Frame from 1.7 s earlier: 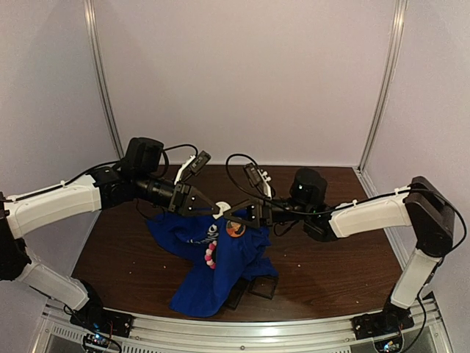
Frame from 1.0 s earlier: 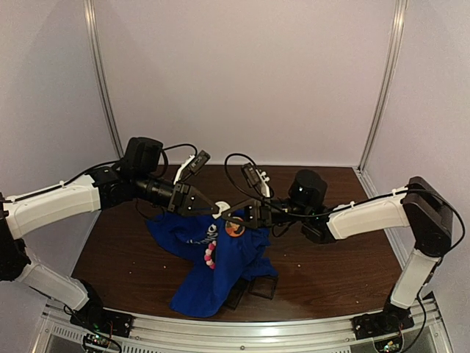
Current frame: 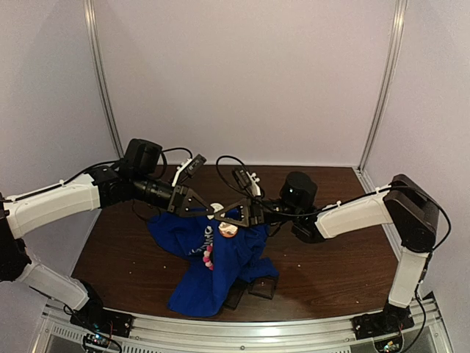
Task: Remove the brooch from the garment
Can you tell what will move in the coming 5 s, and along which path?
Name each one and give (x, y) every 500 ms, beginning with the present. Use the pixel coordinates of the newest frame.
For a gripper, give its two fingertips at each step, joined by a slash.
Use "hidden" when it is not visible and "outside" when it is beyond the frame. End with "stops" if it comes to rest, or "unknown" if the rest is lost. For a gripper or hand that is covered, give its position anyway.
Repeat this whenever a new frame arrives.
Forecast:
blue printed T-shirt: (212, 256) (211, 256) (211, 255) (211, 254) (210, 254) (208, 250) (208, 247) (210, 245) (213, 242) (220, 225) (249, 201)
round blue-yellow brooch with white back: (216, 212) (214, 212) (215, 210) (217, 208) (217, 207) (214, 203) (212, 202) (211, 204) (209, 206) (200, 203) (190, 184)
round orange portrait brooch with white back: (228, 228) (227, 229) (228, 227) (229, 225) (230, 225) (228, 216) (226, 208) (228, 200) (231, 190) (241, 170) (278, 134)
pink and white pom-pom brooch: (209, 257) (208, 258) (208, 257) (208, 255) (209, 254) (207, 250) (206, 246) (208, 238) (210, 228) hidden hidden
left gripper: (214, 211)/(213, 210) (212, 212)/(211, 211) (213, 210)/(212, 209) (215, 208)/(214, 206) (216, 207)/(215, 206) (213, 202)/(212, 201) (211, 202)/(210, 200) (210, 203)/(209, 202) (209, 205)/(209, 204) (200, 203)/(199, 202) (189, 184)/(189, 182)
right gripper: (214, 216)/(214, 214) (212, 217)/(213, 215) (219, 219)/(221, 215) (228, 221)/(232, 215) (228, 230)/(233, 222) (225, 225)/(227, 221) (223, 217)/(225, 215) (224, 209)/(226, 207) (227, 200)/(228, 198) (235, 178)/(237, 176) (273, 143)/(274, 141)

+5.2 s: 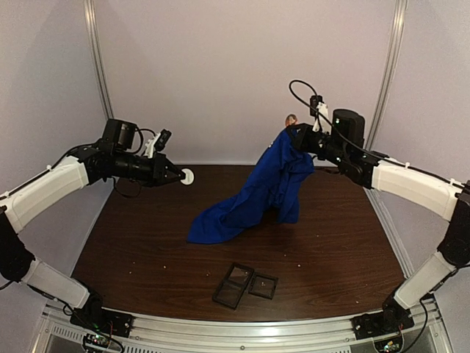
blue printed T-shirt: (260, 192) (259, 206) (262, 210) stops
round blue-yellow brooch with white back: (187, 176) (193, 172) (202, 183) (208, 192) (210, 195) (211, 198) (211, 199) (210, 198) (210, 197) stops
round orange portrait brooch with white back: (292, 121) hidden hidden (296, 225) stops
pink and white pom-pom brooch: hidden (289, 185) (285, 199) (282, 207) hidden hidden hidden hidden hidden hidden hidden
left gripper: (185, 176)/(185, 175) (191, 172)/(191, 171) (199, 183)/(199, 182) (205, 192)/(205, 190) (207, 195)/(207, 194) (208, 198)/(208, 196) (208, 198)/(208, 197) (208, 198)/(208, 196) (208, 196)/(208, 195) stops
right gripper: (286, 130)/(288, 128) (287, 175)/(291, 170) (267, 192)/(272, 186) (246, 204)/(252, 197) (225, 205)/(230, 199) (209, 207)/(214, 201) (207, 206)/(211, 201) (207, 203)/(209, 200) (207, 202)/(209, 199) stops

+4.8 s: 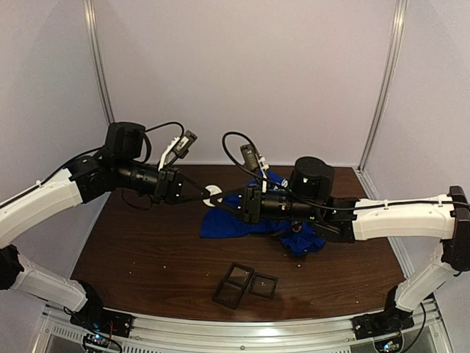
round blue-yellow brooch with white back: (212, 196) (215, 196) (217, 195) (218, 194) (219, 194) (215, 191) (207, 186) (209, 189) (211, 193) stops
left gripper: (210, 195)/(210, 193) (213, 195)/(213, 193) (214, 195)/(214, 193) (216, 194)/(216, 193) (217, 193)/(217, 192) (213, 190)/(213, 188) (205, 185)/(205, 183) (207, 188)/(207, 186) (209, 192)/(209, 191) stops
right gripper: (209, 200)/(211, 198) (212, 200)/(214, 198) (214, 199)/(216, 197) (216, 199)/(217, 196) (217, 198)/(218, 196) (221, 196)/(223, 193) (227, 193)/(230, 189) (213, 198)/(216, 192) (209, 201)/(213, 197) stops

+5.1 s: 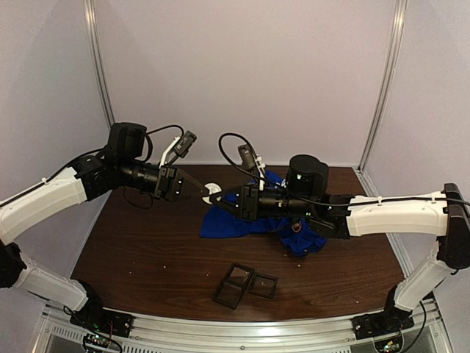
round blue-yellow brooch with white back: (211, 193) (211, 194) (211, 194) (211, 195) (211, 195) (211, 197) (212, 201) (213, 203) (214, 203) (220, 225) (231, 270)
left gripper: (209, 193)/(209, 191) (209, 193)/(209, 191) (209, 193)/(209, 192) (209, 194)/(209, 193) (209, 194)/(209, 193) (210, 196)/(210, 195) (210, 200)/(210, 199) (211, 203)/(211, 201) (210, 202)/(210, 199) (193, 190)/(191, 187) (160, 167)/(156, 165)
right gripper: (209, 199)/(210, 196) (209, 198)/(210, 196) (209, 197)/(210, 195) (209, 196)/(210, 194) (209, 196)/(211, 194) (215, 196)/(217, 193) (223, 199)/(226, 194) (220, 205)/(222, 201) (220, 205)/(221, 203) (224, 227)/(225, 225) (232, 272)/(234, 269)

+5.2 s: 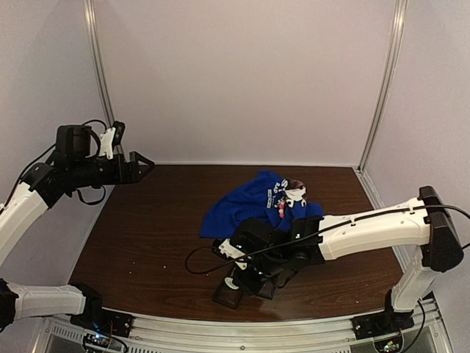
round blue-yellow brooch with white back: (232, 282) (231, 288) hidden hidden hidden (229, 293) stops
round orange portrait brooch with white back: hidden (296, 225) (296, 225) (296, 225) (296, 225) (296, 225) (296, 225) (296, 226) (258, 222) (237, 224) (234, 225)
left gripper: (155, 165)/(150, 163) (154, 167)/(149, 164) (154, 167)/(149, 165) (154, 167)/(149, 165) (157, 171)/(153, 169) (162, 175)/(158, 173) (167, 177)/(162, 175) (169, 180)/(165, 177) (171, 192)/(168, 190) (195, 208)/(193, 205) (217, 211)/(217, 206)
right gripper: (233, 284)/(234, 282) (231, 289)/(233, 287) (229, 293)/(233, 290) (227, 296)/(233, 292) (232, 260)/(238, 255) (248, 220)/(254, 214) (283, 221)/(291, 217) (294, 227)/(300, 224) (258, 221)/(261, 220) (250, 199)/(255, 195) (265, 196)/(269, 190)

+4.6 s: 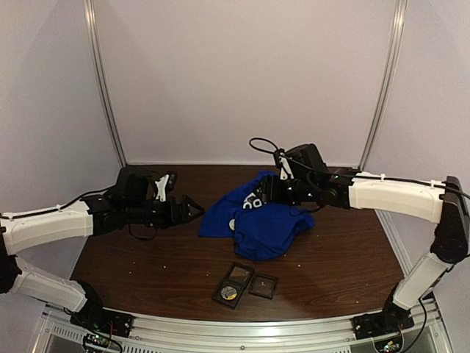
blue printed T-shirt: (258, 218) (258, 218) (258, 218) (258, 218) (258, 218) (258, 218) (258, 218) (258, 218) (254, 215) (235, 218) (227, 221)
round orange portrait brooch with white back: (234, 225) (234, 225) (234, 225) (234, 225) (234, 225) (234, 226) (234, 226) (233, 224) (227, 209) (219, 187) (216, 181)
left gripper: (205, 213)/(203, 209) (222, 210)/(222, 204) (229, 215)/(229, 209) (231, 224)/(232, 216) (232, 228)/(234, 220) (232, 229)/(234, 223) (233, 228)/(234, 224) (232, 225)/(232, 223) (224, 209)/(225, 207) (214, 187)/(214, 186) (210, 182)/(210, 180)
right gripper: (253, 192)/(258, 186) (270, 198)/(274, 192) (275, 199)/(279, 193) (275, 199)/(279, 193) (275, 199)/(279, 193) (275, 201)/(279, 195) (276, 204)/(280, 198) (277, 208)/(280, 202) (267, 204)/(271, 198) (249, 196)/(253, 191) (231, 186)/(240, 178)

